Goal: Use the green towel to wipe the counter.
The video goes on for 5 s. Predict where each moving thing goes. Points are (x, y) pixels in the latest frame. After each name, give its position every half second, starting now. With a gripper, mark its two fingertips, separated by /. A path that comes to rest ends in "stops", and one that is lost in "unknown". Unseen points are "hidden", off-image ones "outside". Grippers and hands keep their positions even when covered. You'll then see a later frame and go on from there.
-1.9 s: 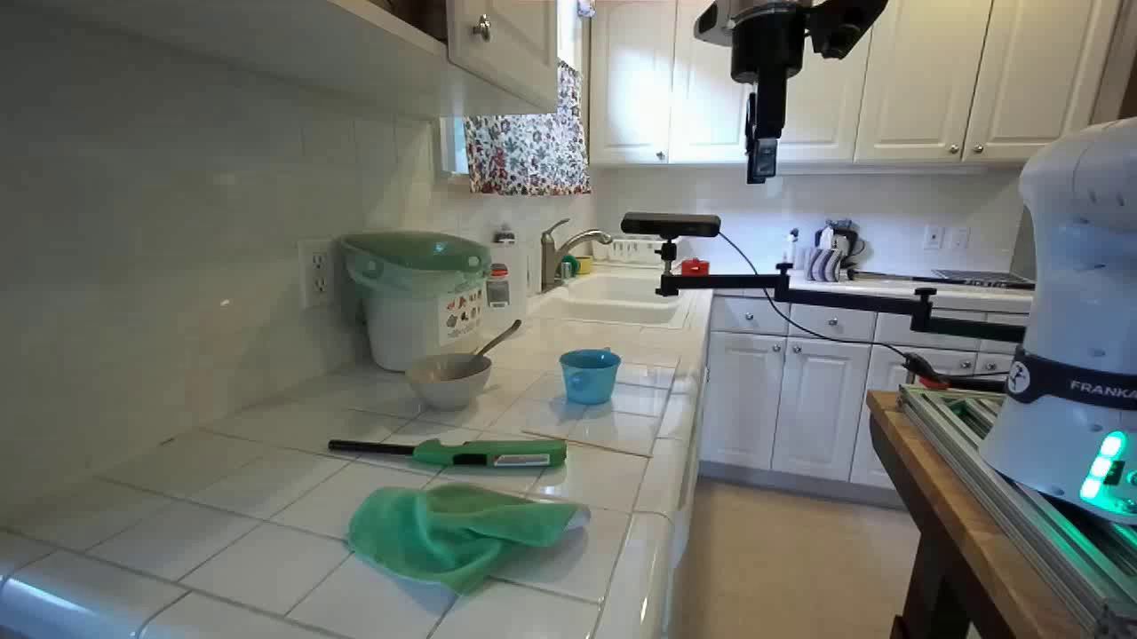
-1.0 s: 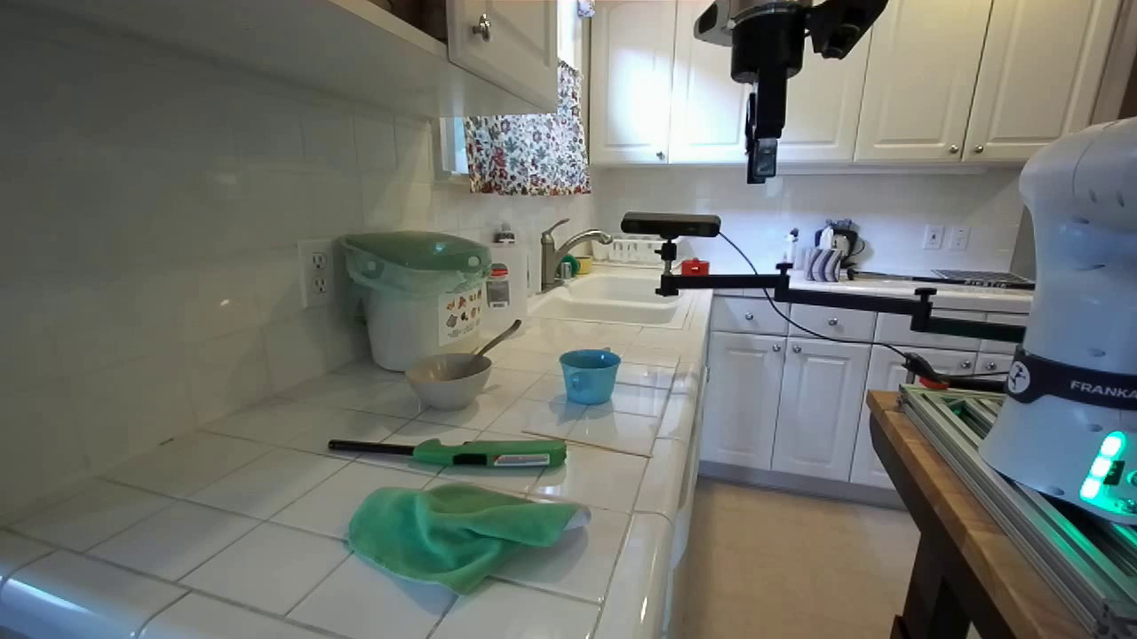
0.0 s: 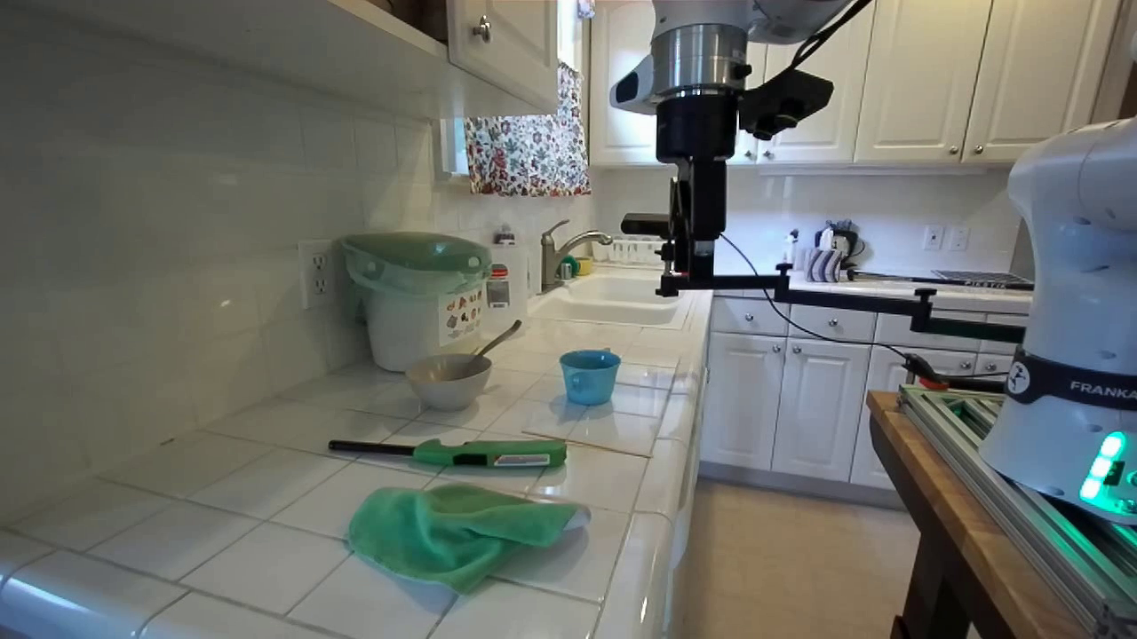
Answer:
green towel: (458, 534) (458, 534) (458, 534) (458, 534) (458, 534) (458, 534) (458, 534) (454, 523) (460, 491) (520, 448) (580, 405)
gripper: (682, 271)/(698, 280) (644, 326)/(660, 345) (586, 380)/(599, 411) (584, 385)/(596, 417) (552, 438)/(566, 483) (507, 467)/(515, 524) (481, 504)/(483, 538) (463, 511)/(463, 515) (435, 435)/(434, 437) (506, 328)/(505, 330) (576, 334)/(575, 336)

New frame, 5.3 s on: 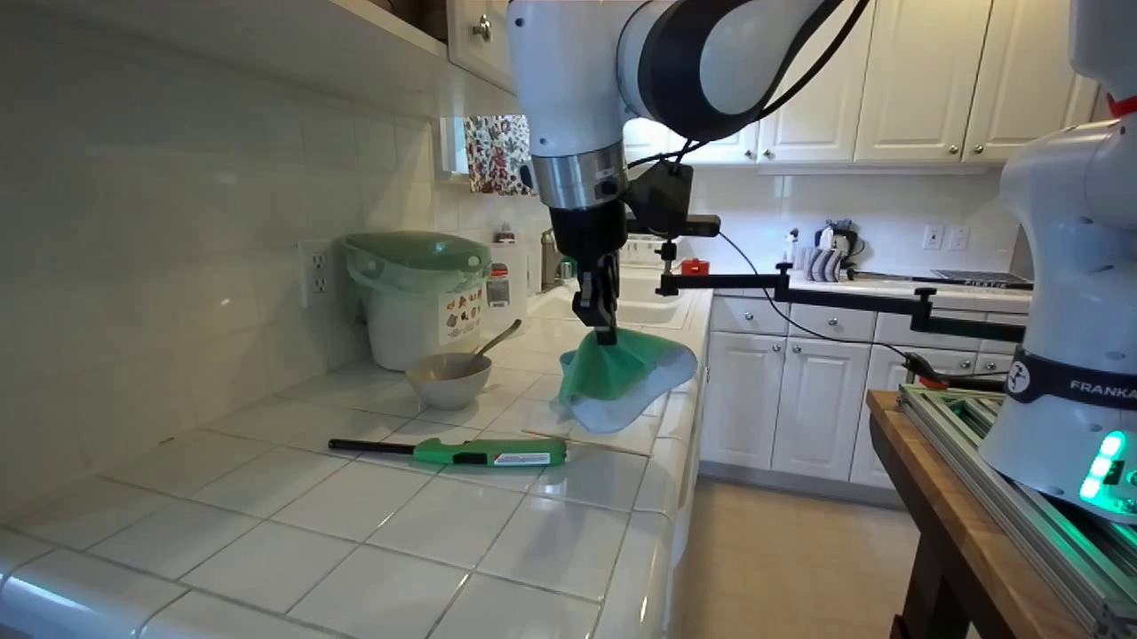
green towel: (620, 376) (612, 408) (607, 427) (557, 428) (508, 430) (514, 420) (520, 424) (518, 428) (531, 418) (527, 430) (536, 423)
thin wooden skewer: (586, 444) (586, 444) (579, 445) (544, 444) (503, 442) (496, 442) (497, 445) (509, 453) (519, 460) (519, 465) (511, 471)
gripper: (606, 339)/(606, 342) (609, 380)/(608, 382) (596, 428)/(595, 430) (551, 438)/(550, 440) (481, 434)/(480, 436) (501, 425)/(500, 427) (519, 424)/(518, 426) (496, 457)/(495, 459) (531, 422)/(530, 423) (523, 442)/(522, 444) (525, 444)/(524, 446)

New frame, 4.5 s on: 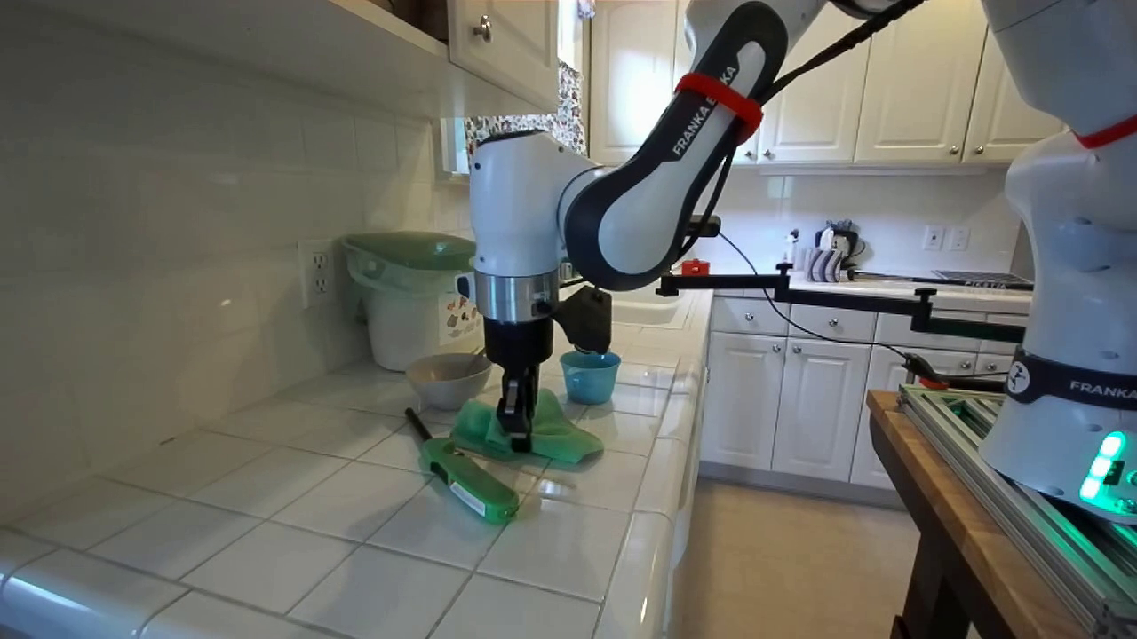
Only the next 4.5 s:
green towel: (526, 431) (537, 422) (542, 422) (522, 425) (488, 387) (426, 393) (368, 474) (352, 510) (359, 517) (359, 517)
gripper: (522, 446)/(521, 448) (527, 441)/(526, 443) (542, 428)/(541, 430) (525, 454)/(525, 456) (488, 335)/(488, 337) (426, 331)/(425, 333) (375, 445)/(374, 448) (358, 451)/(354, 474) (425, 321)/(426, 357) (532, 306)/(546, 331)

